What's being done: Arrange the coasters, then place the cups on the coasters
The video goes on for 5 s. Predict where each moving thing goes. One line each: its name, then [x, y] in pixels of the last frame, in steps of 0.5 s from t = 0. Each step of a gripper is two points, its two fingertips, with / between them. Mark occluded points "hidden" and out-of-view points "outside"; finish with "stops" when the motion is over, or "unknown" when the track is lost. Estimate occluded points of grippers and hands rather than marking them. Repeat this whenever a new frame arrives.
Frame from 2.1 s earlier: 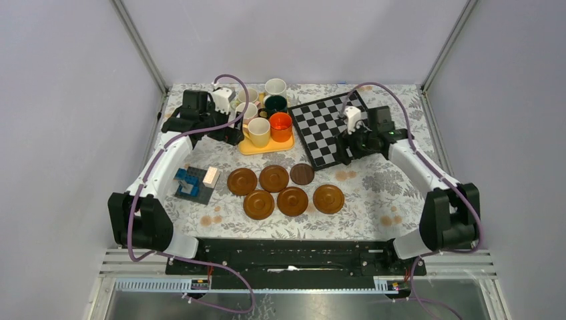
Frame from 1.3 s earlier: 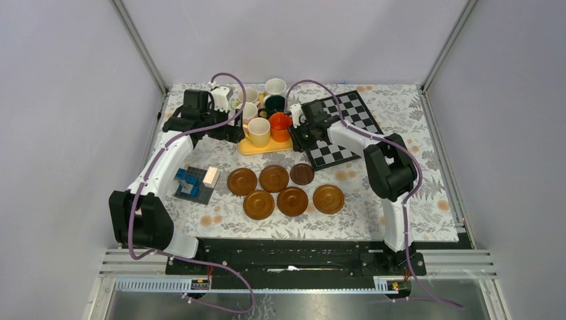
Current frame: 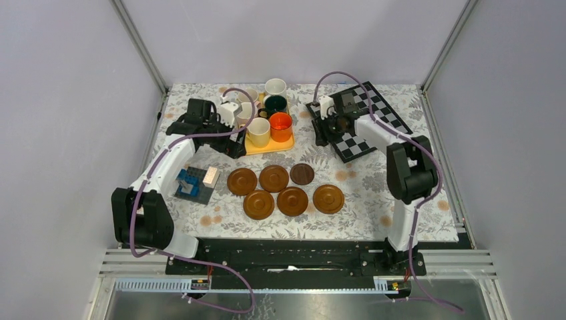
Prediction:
small dark wooden coaster: [302, 174] [302, 174] [302, 174] [305, 173] [317, 170] [323, 168] stops
robot's left gripper: [227, 142]/[246, 153] [236, 157]/[250, 173] [254, 167]/[261, 186] [261, 168]/[267, 187] [261, 168]/[266, 187] [263, 166]/[268, 185] [262, 167]/[268, 188] [263, 165]/[271, 187] [256, 170]/[268, 189] [256, 174]/[268, 192] [264, 168]/[275, 187]
robot's right gripper: [316, 144]/[325, 139] [301, 159]/[308, 152] [305, 168]/[312, 161] [310, 167]/[316, 160] [324, 163]/[330, 156] [332, 164]/[338, 158] [324, 157]/[333, 150] [332, 156]/[341, 150] [338, 156]/[349, 150] stops

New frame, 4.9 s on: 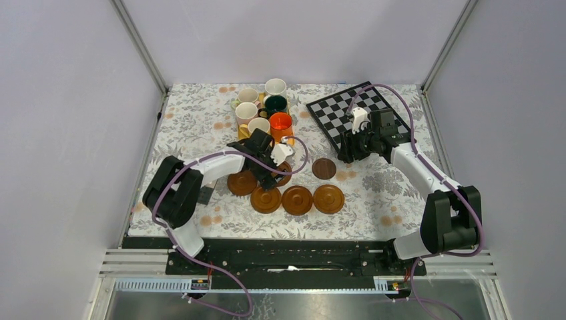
round brown coaster: [278, 173] [285, 168] [286, 167] stops
round brown coaster: [265, 199] [269, 191] [269, 190] [271, 188] [271, 188] [271, 188] [266, 194] [262, 200] stops
robot's left gripper: [262, 169]/[274, 187] [272, 164]/[280, 183] [281, 163]/[283, 183] [285, 161]/[286, 181] [271, 160]/[276, 181] [269, 168]/[272, 183] [265, 181]/[265, 192] [260, 189]/[260, 199] [261, 174]/[262, 188] [268, 165]/[269, 178] [276, 161]/[274, 174]

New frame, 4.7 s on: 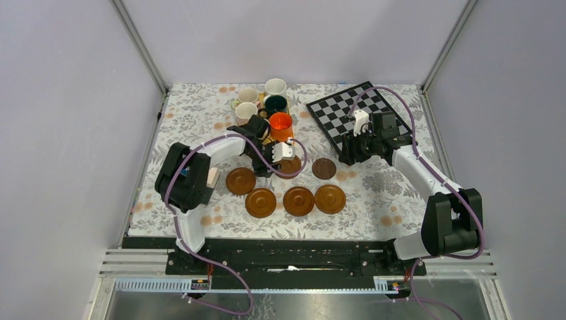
round brown coaster: [241, 181] [241, 181] [241, 181] [241, 181] [241, 181] hidden hidden [241, 181] [241, 181] [244, 178] [251, 175]
robot's left gripper: [270, 163]/[270, 176] [279, 162]/[276, 175] [277, 157]/[277, 174] [245, 185]/[246, 205] [241, 202]/[243, 219] [250, 200]/[252, 216] [251, 196]/[255, 213] [227, 173]/[234, 193] [221, 177]/[226, 198] [227, 171]/[232, 190] [236, 168]/[240, 186]

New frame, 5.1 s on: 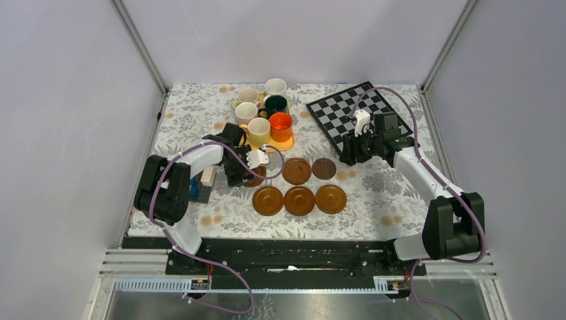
round brown coaster: [252, 174] [260, 174] [268, 172] stops
robot's left gripper: [238, 167]/[241, 186] [246, 166]/[246, 183] [253, 166]/[252, 178] [256, 167]/[255, 178] [256, 159]/[256, 177] [231, 126]/[243, 144] [228, 127]/[238, 144] [234, 127]/[240, 143] [238, 125]/[243, 141] [242, 129]/[245, 140] [248, 134]/[249, 142]

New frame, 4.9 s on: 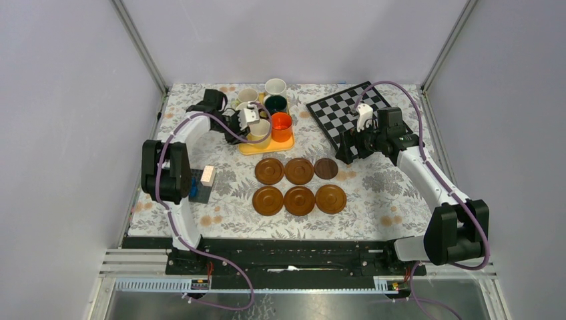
pale yellow mug: [259, 133] [260, 134] [261, 136] [261, 130] [297, 134] [321, 154] [327, 160] stops
robot's left gripper: [247, 134]/[248, 141] [250, 134]/[252, 141] [251, 140]/[252, 142] [249, 136]/[251, 138] [287, 139]/[289, 141] [311, 159]/[313, 162] [315, 164]/[317, 167] [317, 164]/[319, 166] [317, 162]/[323, 170] [318, 165]/[324, 174] [317, 164]/[328, 178]
robot's right gripper: [337, 156]/[355, 146] [337, 156]/[355, 146] [337, 156]/[355, 147] [342, 152]/[361, 144] [353, 141]/[374, 138] [365, 135]/[387, 137] stops

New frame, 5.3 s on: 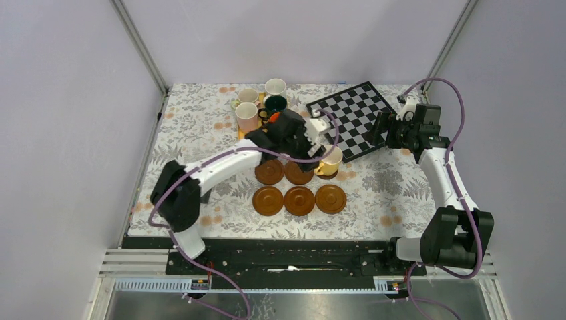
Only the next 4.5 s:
robot's left gripper: [306, 147]/[318, 165] [266, 118]/[274, 136] [261, 120]/[262, 139] [265, 117]/[264, 136] [268, 116]/[267, 133] [269, 121]/[269, 133] [269, 125]/[269, 133] [269, 128]/[269, 136] [269, 131]/[270, 135] [268, 134]/[270, 137]

